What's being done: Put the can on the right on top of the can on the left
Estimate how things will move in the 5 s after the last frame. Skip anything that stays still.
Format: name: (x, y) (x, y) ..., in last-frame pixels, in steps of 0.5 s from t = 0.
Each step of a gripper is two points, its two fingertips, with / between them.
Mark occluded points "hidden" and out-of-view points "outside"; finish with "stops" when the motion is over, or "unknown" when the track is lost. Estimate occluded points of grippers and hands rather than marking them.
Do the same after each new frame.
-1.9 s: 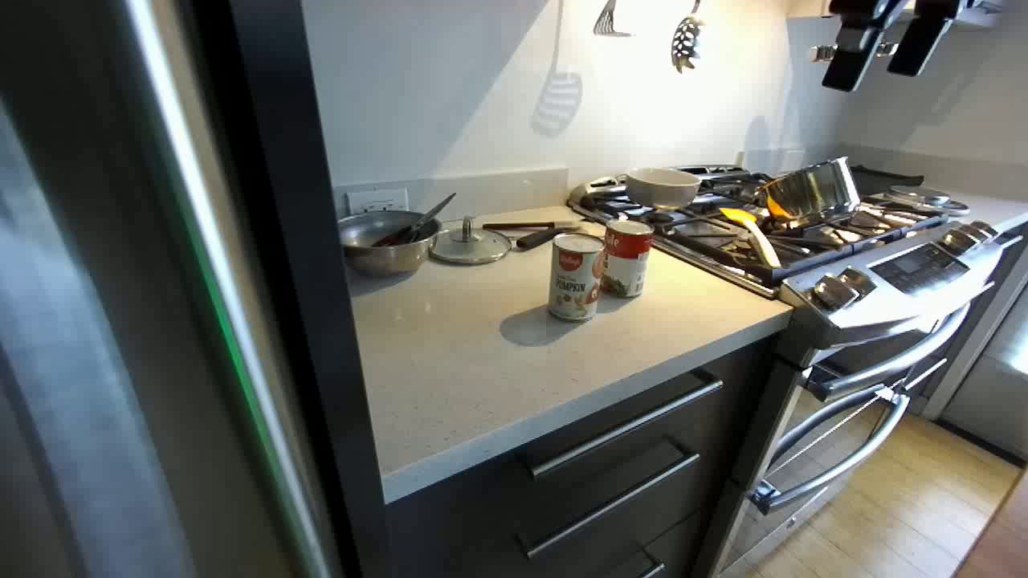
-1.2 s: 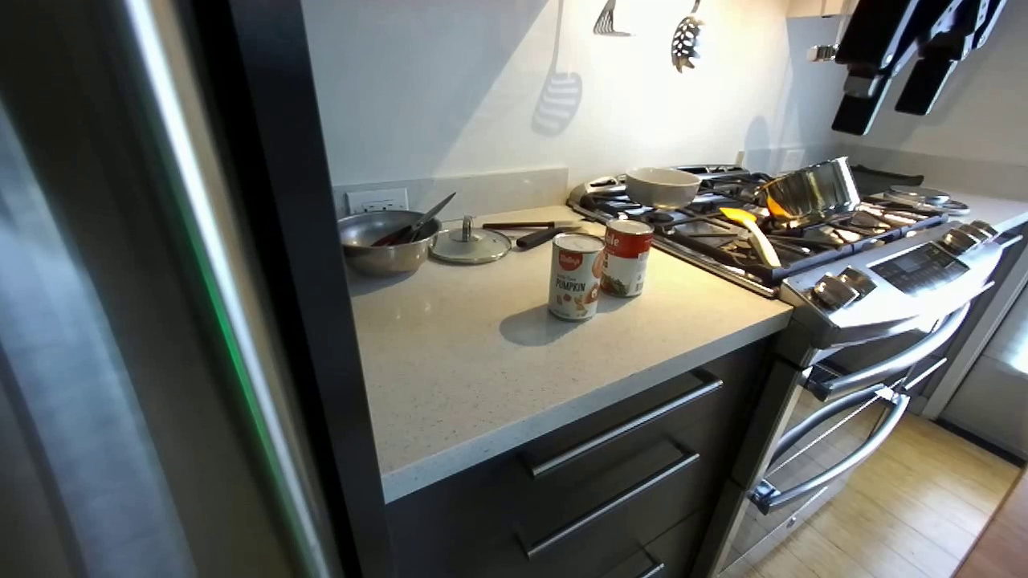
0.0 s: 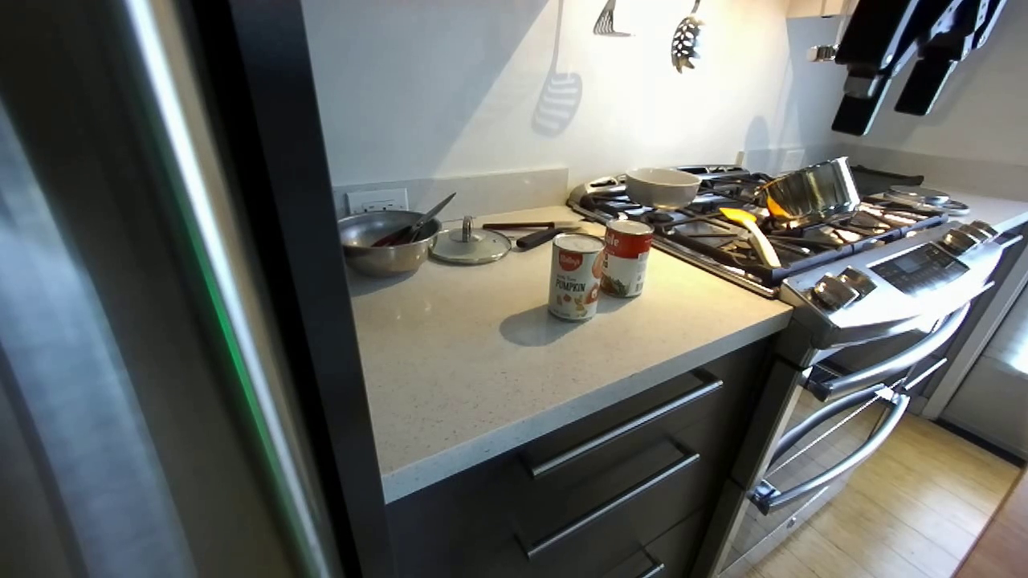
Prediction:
gripper: (899, 117)/(843, 136) (899, 117)/(843, 136) (899, 117)/(843, 136) (899, 117)/(843, 136) (878, 118)/(827, 140) (817, 155)/(780, 175) (816, 149)/(779, 168) (770, 168)/(732, 182) (717, 194)/(691, 207) (676, 201)/(651, 216) (654, 213)/(628, 228)

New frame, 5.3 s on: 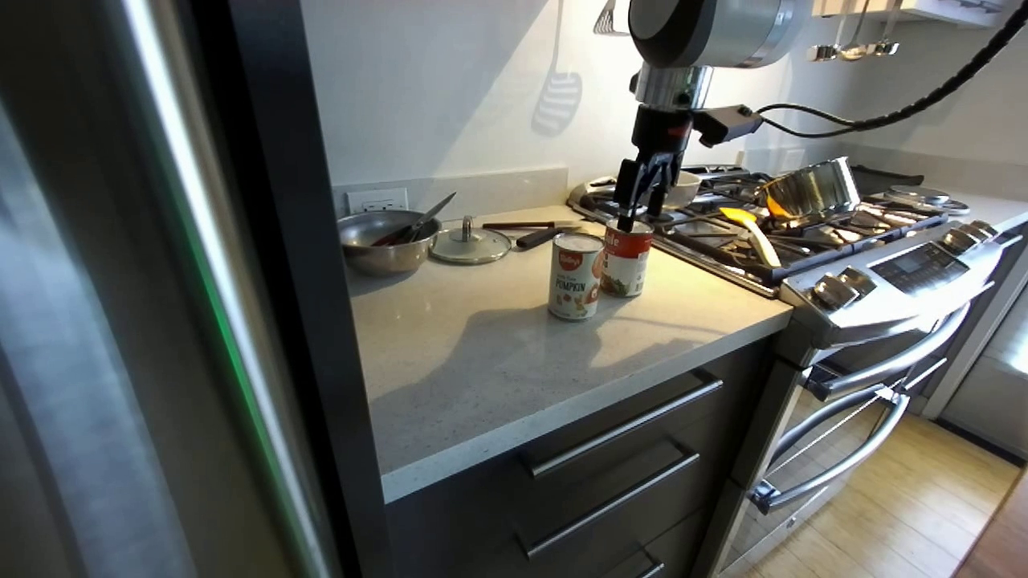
red and white can: (626, 258) (626, 258) (626, 258) (626, 258) (624, 253) (623, 239) (621, 226) (620, 206) (617, 183) (607, 172) (590, 178)
gripper: (651, 216)/(625, 231) (651, 221)/(625, 235) (646, 222)/(618, 235) (641, 226)/(617, 236) (641, 225)/(617, 236) (639, 223)/(615, 233) (638, 199)/(613, 209) (642, 168)/(617, 177) (640, 138)/(615, 147) (624, 125)/(599, 134) (606, 137)/(581, 146)

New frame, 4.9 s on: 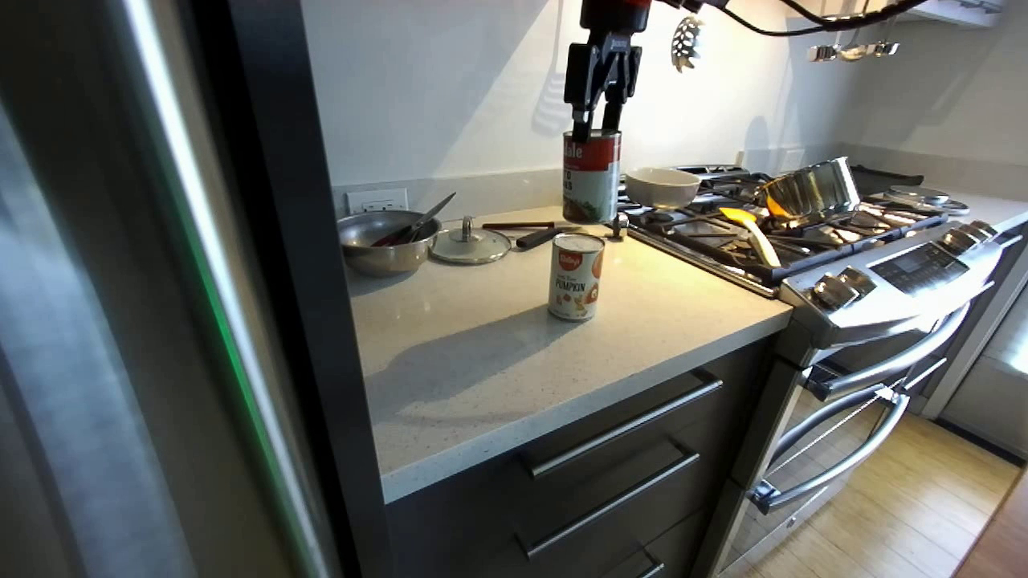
red and white can: (591, 177) (584, 190) (581, 195) (578, 199) (580, 202) stops
gripper: (608, 134)/(583, 143) (599, 148)/(575, 157) (594, 153)/(570, 164) (592, 156)/(569, 168) (595, 159)/(572, 171) (595, 160)/(572, 172) (597, 161)/(574, 173) (601, 161)/(577, 173) stops

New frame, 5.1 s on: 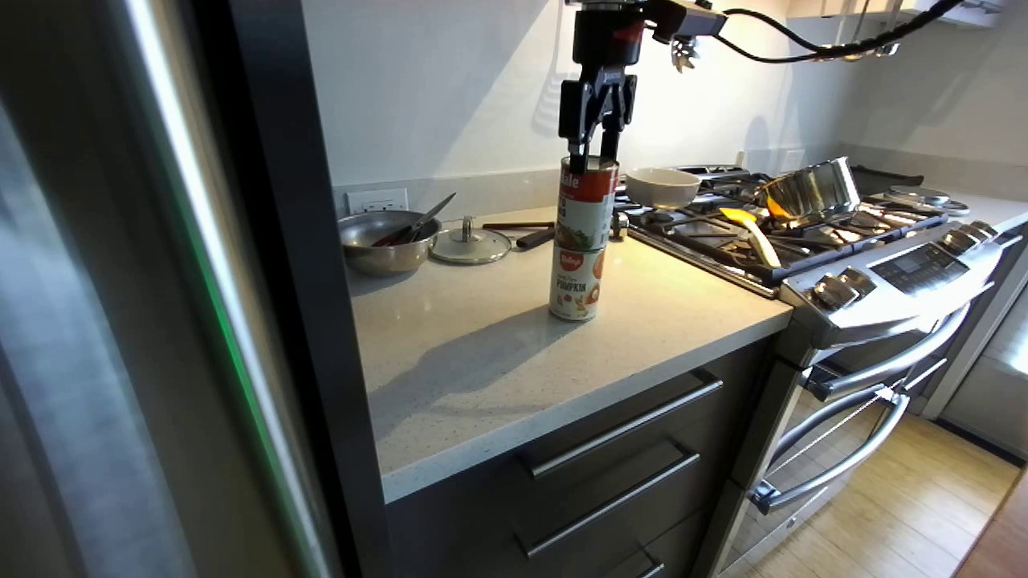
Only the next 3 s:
gripper: (606, 161)/(580, 173) (606, 161)/(580, 173) (609, 162)/(583, 174) (613, 159)/(582, 173) (615, 159)/(585, 173) (621, 117)/(589, 130) (640, 47)/(601, 57)

